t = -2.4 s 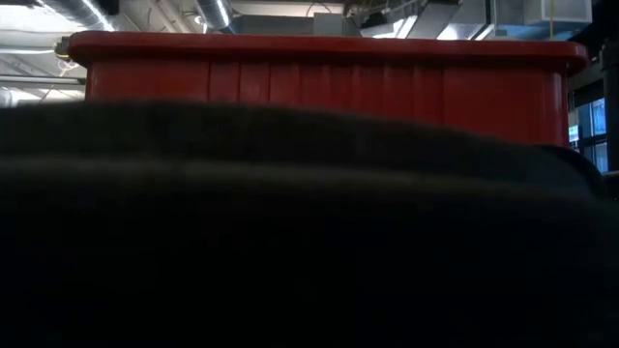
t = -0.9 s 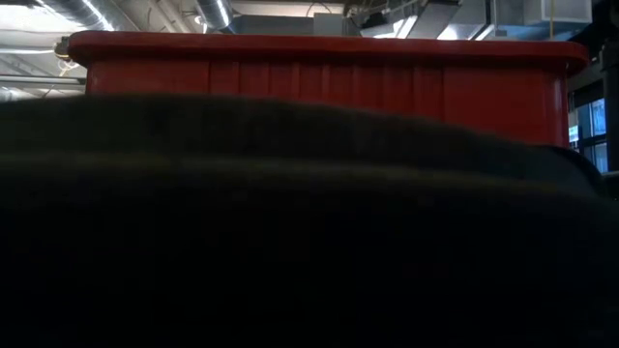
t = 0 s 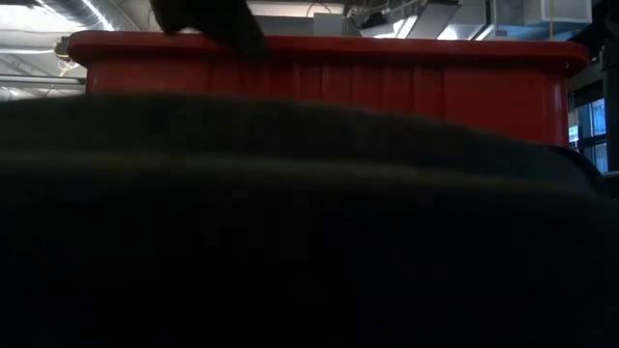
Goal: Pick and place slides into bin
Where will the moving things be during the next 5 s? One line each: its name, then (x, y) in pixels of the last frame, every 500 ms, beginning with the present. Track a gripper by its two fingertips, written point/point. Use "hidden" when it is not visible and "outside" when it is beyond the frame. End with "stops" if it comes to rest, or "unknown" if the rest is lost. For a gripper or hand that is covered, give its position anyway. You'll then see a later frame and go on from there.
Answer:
dark green slide sandal: (280, 234) (276, 224) (276, 212) (278, 218) (280, 226) (283, 234) (315, 226) (316, 154) hidden hidden hidden
left gripper: (170, 31)/(259, 58) (178, 112)/(251, 145) (208, 121)/(335, 138) (220, 131)/(320, 141) (228, 143)/(287, 148) (235, 155)/(256, 155) (250, 146)/(270, 146) outside outside outside outside

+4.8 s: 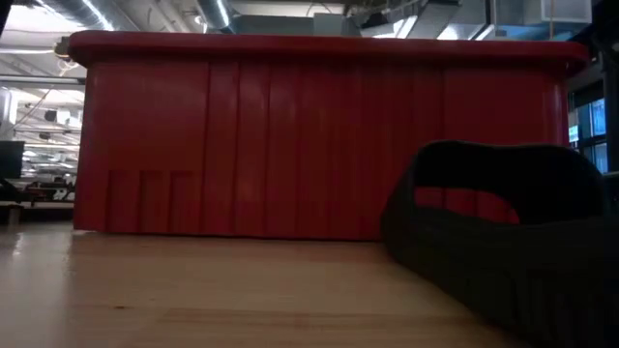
left gripper: outside outside outside outside outside (212, 112)/(230, 112) (206, 128)/(226, 128) (201, 145)/(222, 145) (193, 123)/(232, 123) (184, 100)/(241, 100) (179, 87)/(247, 87)

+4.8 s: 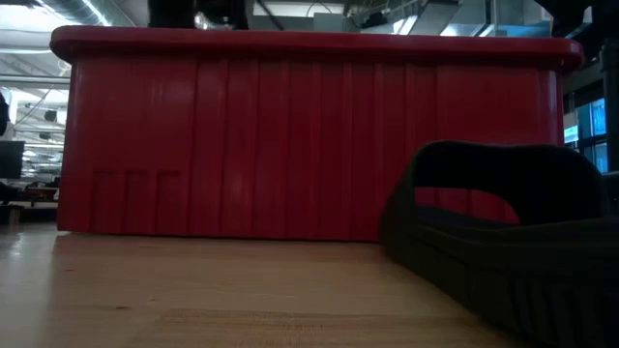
right gripper: outside outside outside outside outside outside outside (507, 116)/(524, 108) (523, 148)/(544, 147) (533, 176)/(558, 181) (533, 187)/(561, 194)

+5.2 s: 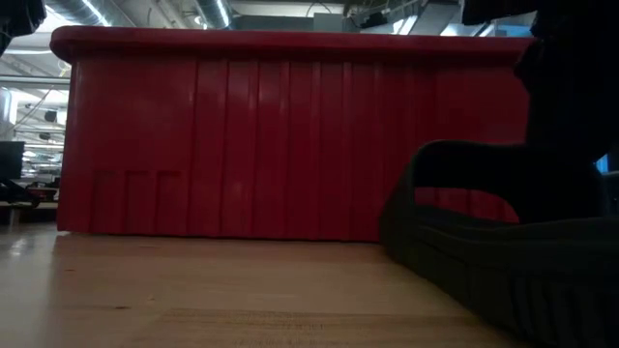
dark green slide sandal: (513, 238) (503, 235) (500, 224) (412, 113) hidden hidden (269, 10) (319, 24) hidden hidden hidden
right gripper: (532, 189)/(559, 195) (522, 182)/(537, 184) (518, 171)/(532, 174) (441, 67)/(455, 70) outside outside outside (308, 63)/(323, 63) (298, 104)/(313, 104) (290, 122)/(307, 122) (283, 132)/(307, 132)

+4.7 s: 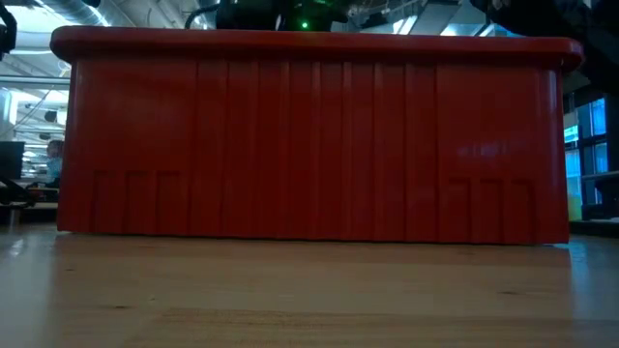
right gripper: (287, 130)/(305, 130) (279, 133)/(309, 133) (271, 117)/(310, 117) (251, 92)/(295, 92) (220, 82)/(261, 82) (208, 96)/(244, 96) (205, 110)/(236, 110) (206, 113)/(235, 113) (220, 118)/(249, 118) (234, 126)/(263, 126) (239, 132)/(268, 132)

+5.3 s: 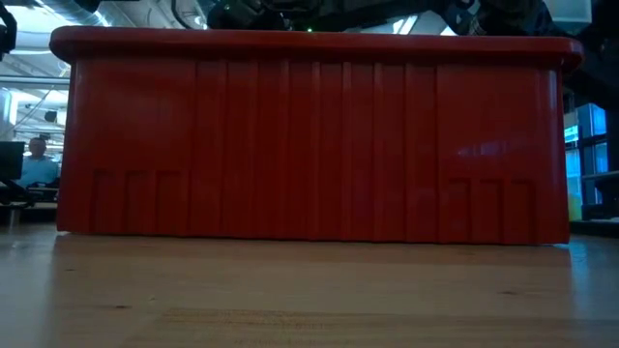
right gripper: (242, 135)/(271, 135) (246, 152)/(275, 152) (247, 156)/(276, 156) (249, 154)/(278, 154) (248, 147)/(277, 147) (246, 140)/(275, 140) (245, 153)/(274, 153) (243, 157)/(272, 157) (240, 140)/(269, 140) (233, 89)/(263, 92) (261, 34)/(310, 30)

